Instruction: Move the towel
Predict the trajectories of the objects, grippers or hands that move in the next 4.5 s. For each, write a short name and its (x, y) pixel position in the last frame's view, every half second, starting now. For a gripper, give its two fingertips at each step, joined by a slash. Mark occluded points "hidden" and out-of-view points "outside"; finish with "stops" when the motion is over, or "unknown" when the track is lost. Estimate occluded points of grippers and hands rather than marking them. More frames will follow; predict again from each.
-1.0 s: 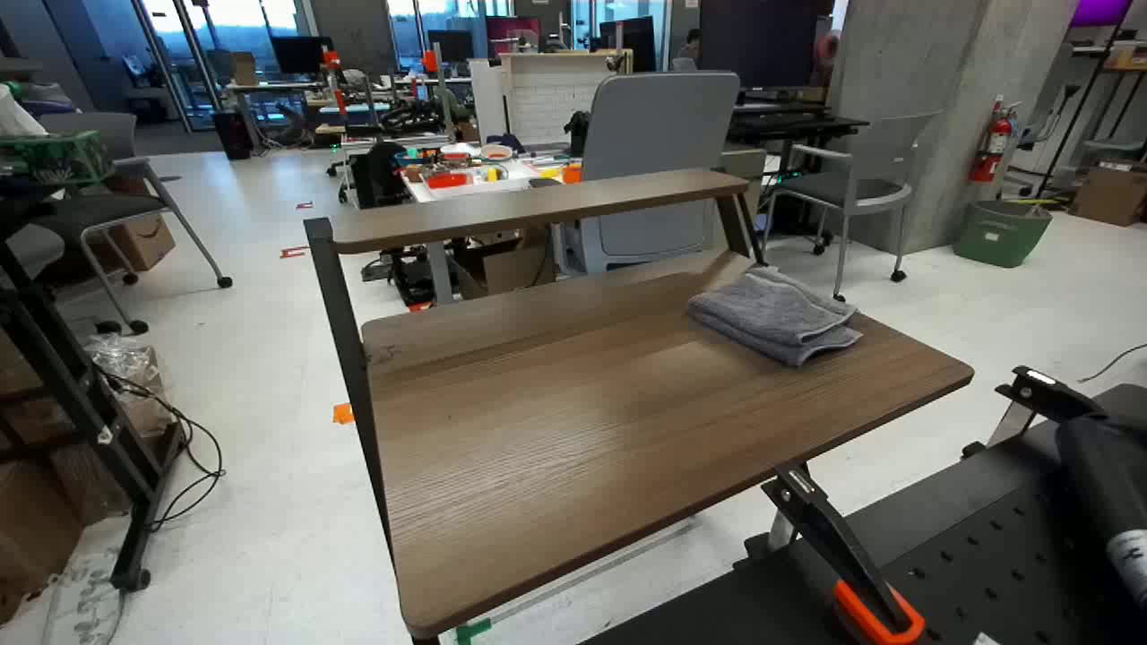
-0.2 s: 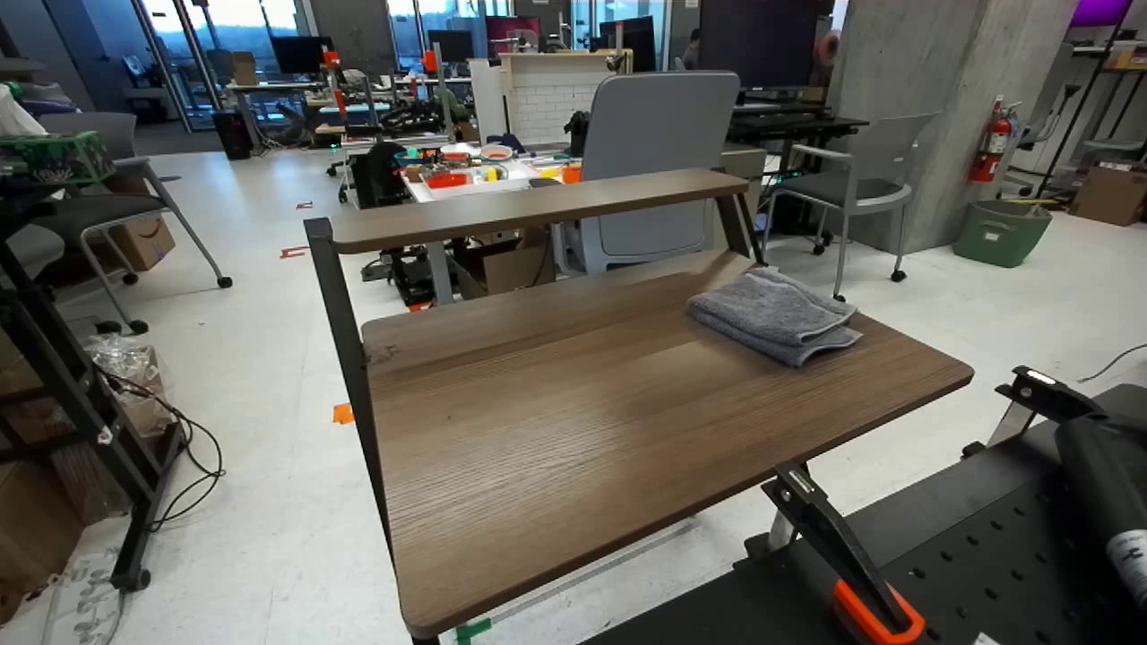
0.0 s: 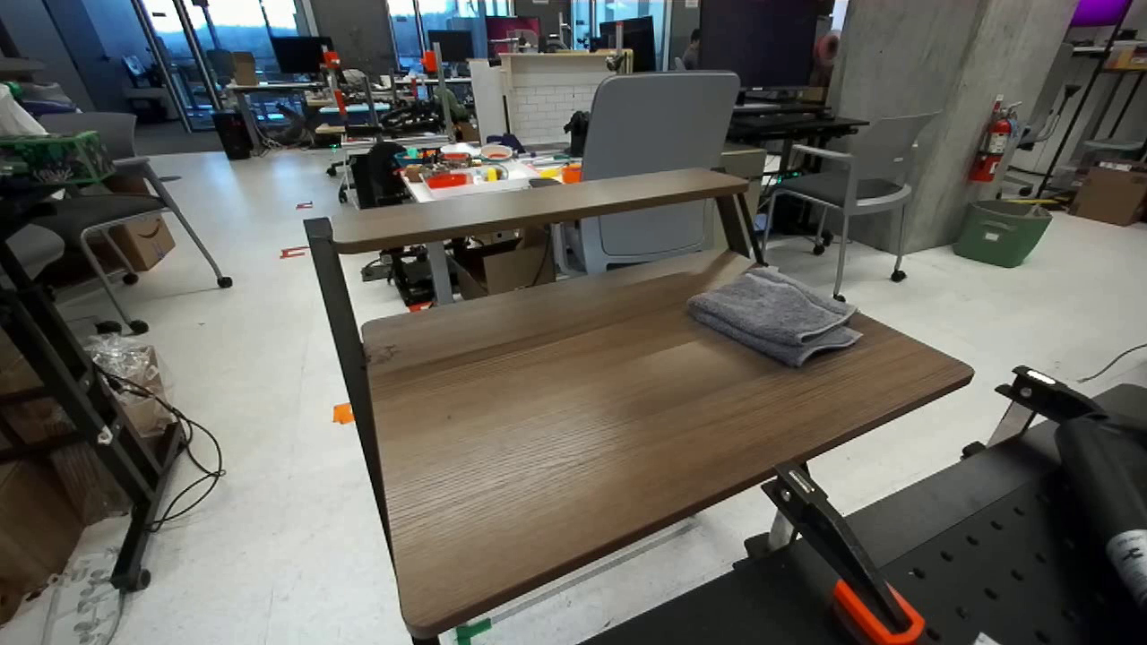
gray folded towel: (774, 315) (774, 315) (774, 315) (774, 315) (774, 315) (774, 315) (771, 317) (767, 318) (717, 327) (643, 340)
black robot gripper: outside outside outside outside (774, 152)/(876, 163) (773, 217)/(863, 225) (766, 267)/(847, 275) (756, 305)/(830, 315) (706, 324)/(776, 333) (634, 336)/(701, 343)

